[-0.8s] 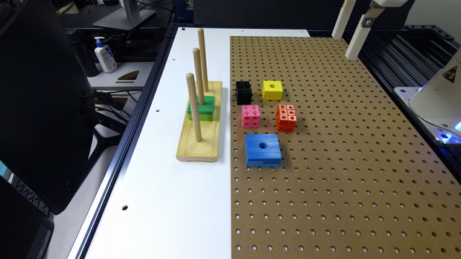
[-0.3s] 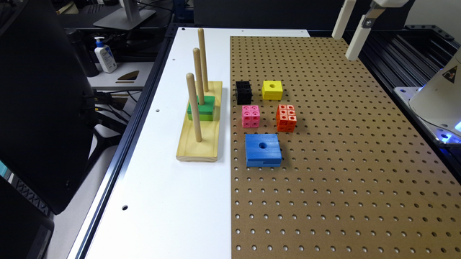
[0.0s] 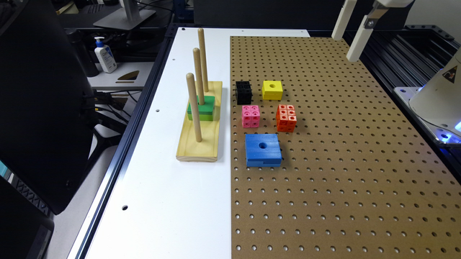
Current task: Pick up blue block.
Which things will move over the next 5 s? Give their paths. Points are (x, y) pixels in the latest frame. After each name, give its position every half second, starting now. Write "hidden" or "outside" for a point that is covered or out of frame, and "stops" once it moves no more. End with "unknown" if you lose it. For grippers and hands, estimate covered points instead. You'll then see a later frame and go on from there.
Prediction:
gripper: (342, 43) (339, 45) (311, 57) (300, 69) (294, 76) (288, 82) (278, 111) (276, 119) (274, 121) (272, 131) (265, 137)

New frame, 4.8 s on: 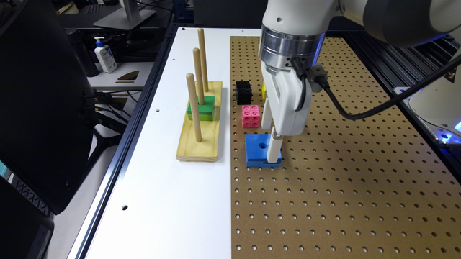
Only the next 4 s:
blue square block with hole: (263, 150) (263, 150) (263, 150) (263, 150) (263, 150) (263, 148) (262, 145) (264, 137) (269, 118)
gripper: (268, 138) (262, 136) (261, 141) (260, 144) (257, 148) (256, 149) (255, 144) (257, 135) (261, 118)

